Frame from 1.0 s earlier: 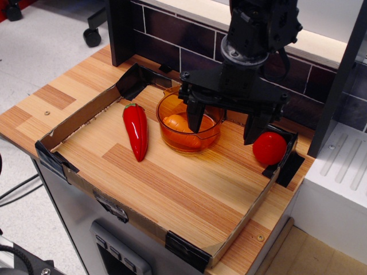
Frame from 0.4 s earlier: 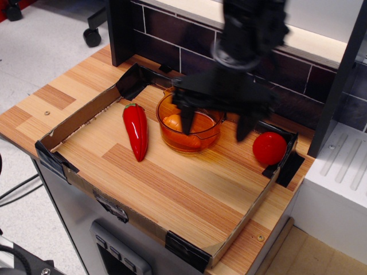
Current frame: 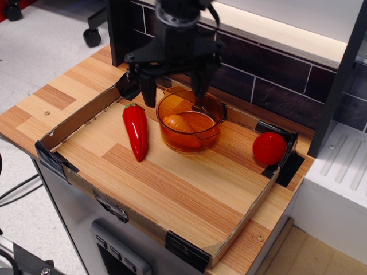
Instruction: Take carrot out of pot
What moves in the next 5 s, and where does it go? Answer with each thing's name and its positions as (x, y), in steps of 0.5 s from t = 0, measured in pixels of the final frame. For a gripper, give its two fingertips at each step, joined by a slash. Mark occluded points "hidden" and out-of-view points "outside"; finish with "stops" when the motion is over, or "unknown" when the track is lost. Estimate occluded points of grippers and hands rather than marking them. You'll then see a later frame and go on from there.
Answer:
orange toy carrot: (182, 130) (182, 130) (182, 130) (183, 129) (185, 120) (187, 119) (188, 97) (197, 125) (200, 159) (212, 179) (214, 184)
black robot gripper: (151, 107)/(199, 99) (154, 104)/(189, 84) (174, 125)/(201, 105) (174, 132)/(199, 111) (174, 133)/(198, 113) (179, 133)/(198, 117) (180, 111)/(200, 95) (187, 144)/(214, 127) (189, 178)/(218, 162) (200, 195)/(227, 181) (196, 201)/(236, 181)

